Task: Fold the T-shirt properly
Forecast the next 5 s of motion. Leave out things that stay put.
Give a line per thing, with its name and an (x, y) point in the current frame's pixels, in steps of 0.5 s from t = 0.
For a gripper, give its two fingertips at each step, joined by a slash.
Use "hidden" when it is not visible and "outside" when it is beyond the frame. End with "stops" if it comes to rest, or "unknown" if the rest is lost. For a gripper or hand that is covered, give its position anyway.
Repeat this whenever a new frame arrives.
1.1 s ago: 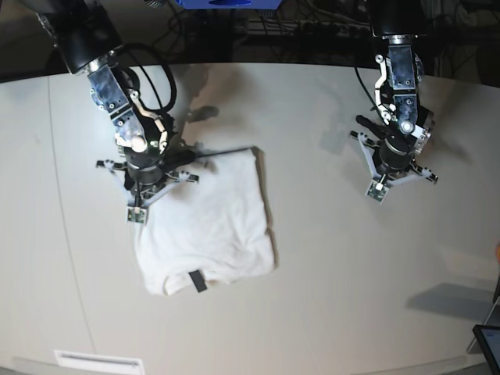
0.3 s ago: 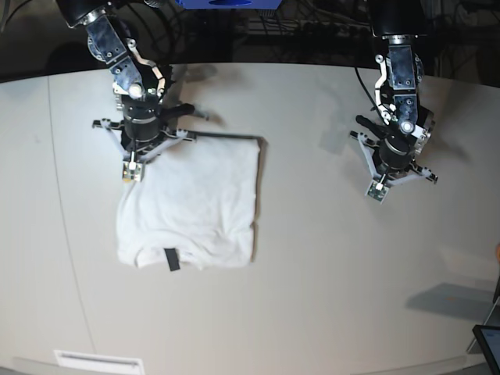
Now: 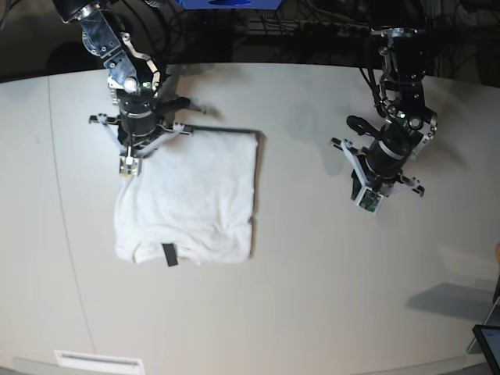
white T-shirt: (189, 195) (189, 195) (189, 195) (189, 187) (191, 171) (194, 162) (195, 161) stops
robot's left gripper: (355, 190)/(355, 190) (258, 199)/(258, 199) (233, 166)/(232, 165) (235, 150)/(235, 150) (244, 136)/(244, 136) (250, 128)/(250, 127) (255, 135)/(255, 135) (256, 131)/(256, 131) (256, 132)/(256, 132) (278, 155)/(278, 155) (305, 185)/(305, 185)
robot's right gripper: (144, 151)/(143, 151) (143, 152)/(143, 152) (144, 152)/(143, 152) (142, 147)/(142, 147) (146, 128)/(146, 127) (148, 121)/(147, 121) (157, 115)/(157, 115) (152, 120)/(152, 119) (151, 124)/(151, 124) (151, 137)/(150, 137) (111, 178)/(111, 178)

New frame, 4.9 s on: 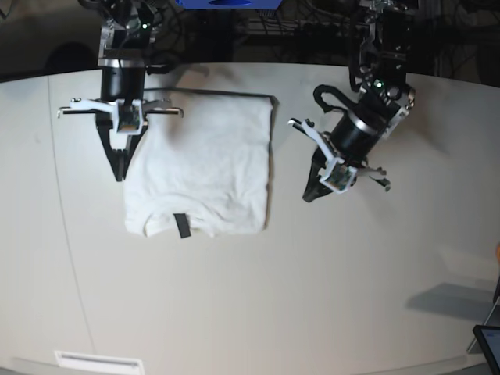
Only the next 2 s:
robot's left gripper: (305, 189)/(305, 189) (294, 121)/(294, 121) (296, 56)/(296, 55) outside outside
robot's right gripper: (116, 179)/(115, 179) (65, 128)/(65, 128) (60, 54)/(59, 54) (102, 5)/(100, 5) (123, 25)/(121, 26)

